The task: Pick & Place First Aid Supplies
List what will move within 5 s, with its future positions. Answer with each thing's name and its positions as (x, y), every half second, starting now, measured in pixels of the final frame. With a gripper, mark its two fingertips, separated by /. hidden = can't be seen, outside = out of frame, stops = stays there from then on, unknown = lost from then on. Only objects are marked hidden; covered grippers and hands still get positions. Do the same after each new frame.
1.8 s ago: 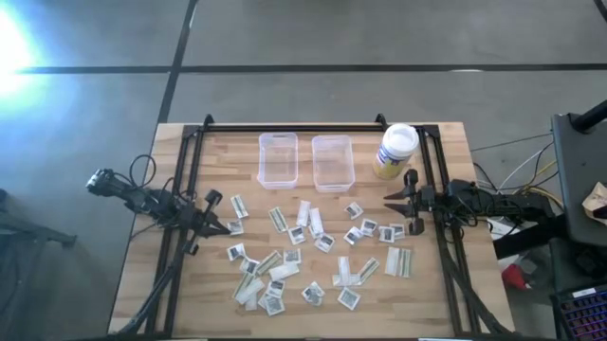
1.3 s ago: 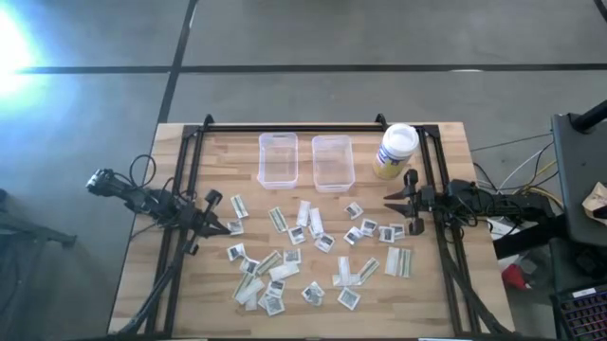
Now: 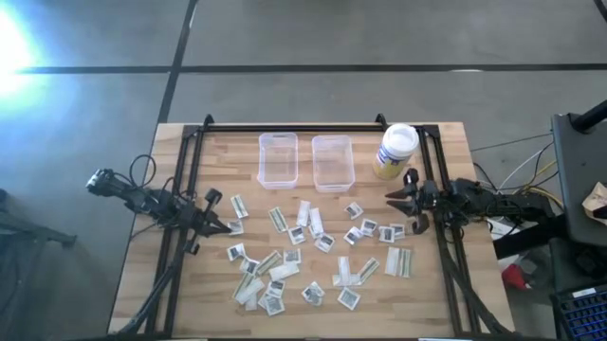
robot's left gripper: (233, 233)/(233, 233) (233, 233)/(233, 233) (235, 226)/(235, 226) (236, 215)/(236, 215) stops
robot's right gripper: (386, 201)/(386, 197) (393, 190)/(392, 186) (384, 194)/(382, 187) (368, 194)/(368, 188) (346, 218)/(349, 214) (332, 226)/(336, 223) (322, 227)/(326, 224) stops

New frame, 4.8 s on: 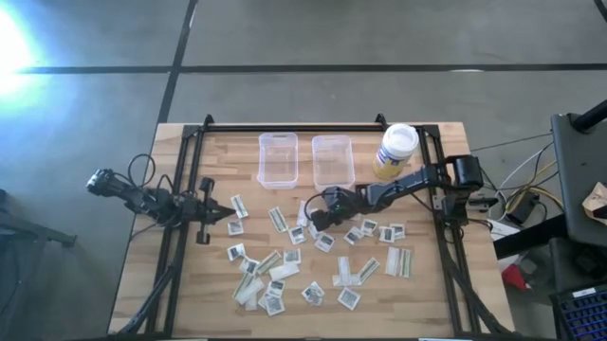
white wrapped bandage: (316, 222) (316, 222) (317, 221) (318, 220) (315, 218) (310, 217) (304, 217) stops
square wipe packet: (316, 229) (316, 229) (318, 229) (320, 226) (318, 223) (315, 218) (312, 214) stops
robot's left gripper: (237, 213)/(237, 214) (237, 213)/(237, 214) (237, 214)/(237, 214) (237, 214)/(237, 214) (238, 208)/(238, 210) (243, 204)/(244, 212) (252, 207)/(253, 215) (265, 205)/(268, 214) (276, 199)/(278, 207) (291, 197)/(293, 204) (292, 202)/(294, 208)
robot's right gripper: (316, 224)/(322, 222) (320, 221)/(322, 221) (322, 220)/(322, 220) (320, 217)/(320, 217) (316, 219)/(316, 219) (307, 217)/(308, 217) stops

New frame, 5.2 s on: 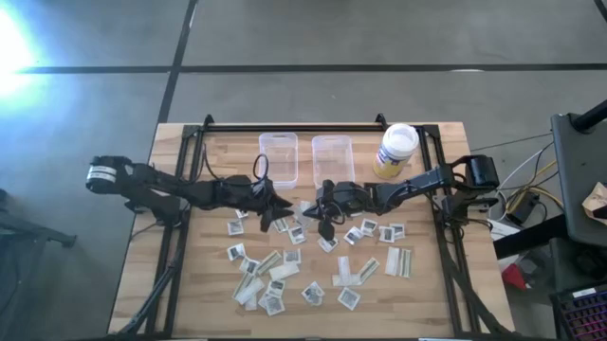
white wrapped bandage: (300, 216) (300, 217) (300, 217) (295, 208) (289, 197) (280, 174) (273, 156) (277, 160) (275, 166) stops
robot's left gripper: (293, 205)/(294, 212) (293, 208)/(293, 208) (293, 208)/(293, 208) (291, 208)/(291, 208) (280, 181)/(280, 181) (265, 151)/(265, 151) (271, 149)/(271, 149) (274, 153)/(274, 153) (272, 152)/(275, 154) (273, 147)/(276, 152) (280, 185)/(280, 191)
robot's right gripper: (304, 214)/(304, 214) (304, 215)/(304, 214) (304, 215)/(304, 215) (314, 219)/(315, 212) (329, 227)/(330, 219) (332, 232)/(333, 225) (332, 232)/(333, 225) (333, 232)/(333, 226) (333, 232)/(333, 226) (339, 235)/(339, 229) (355, 237)/(355, 232)

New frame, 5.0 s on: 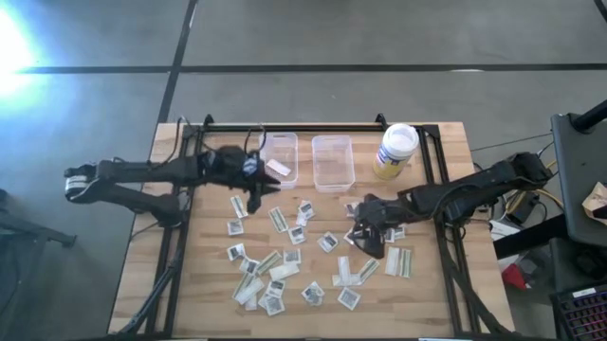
robot's left gripper: (280, 185)/(280, 191) (281, 213)/(280, 219) stops
robot's right gripper: (355, 237)/(355, 232) (362, 235)/(363, 230) (361, 233)/(360, 223) (355, 236)/(355, 225) (343, 232)/(345, 224) (336, 235)/(340, 229) (331, 233)/(335, 226) (326, 236)/(331, 230) (326, 238)/(330, 232) (328, 239)/(331, 235) (328, 240)/(330, 238)

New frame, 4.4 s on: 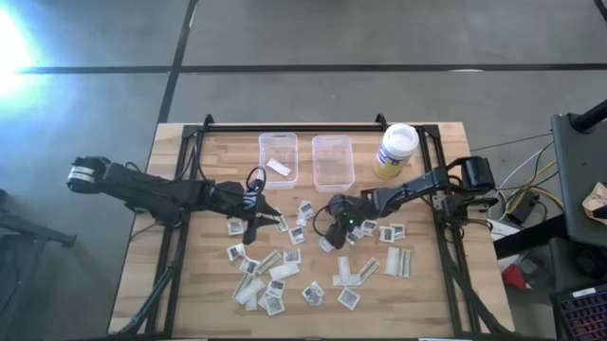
square wipe packet: (327, 242) (328, 243) (328, 244) (329, 245) (330, 243) (329, 229) (328, 186) (333, 174) stops
robot's right gripper: (328, 239)/(331, 235) (328, 240)/(330, 237) (329, 238)/(330, 237) (330, 237)/(330, 237) (329, 237)/(329, 237) (327, 219)/(327, 219) (331, 176)/(331, 176) (335, 156)/(335, 156) (331, 167)/(331, 167) (331, 170)/(331, 169) (333, 168)/(336, 164)

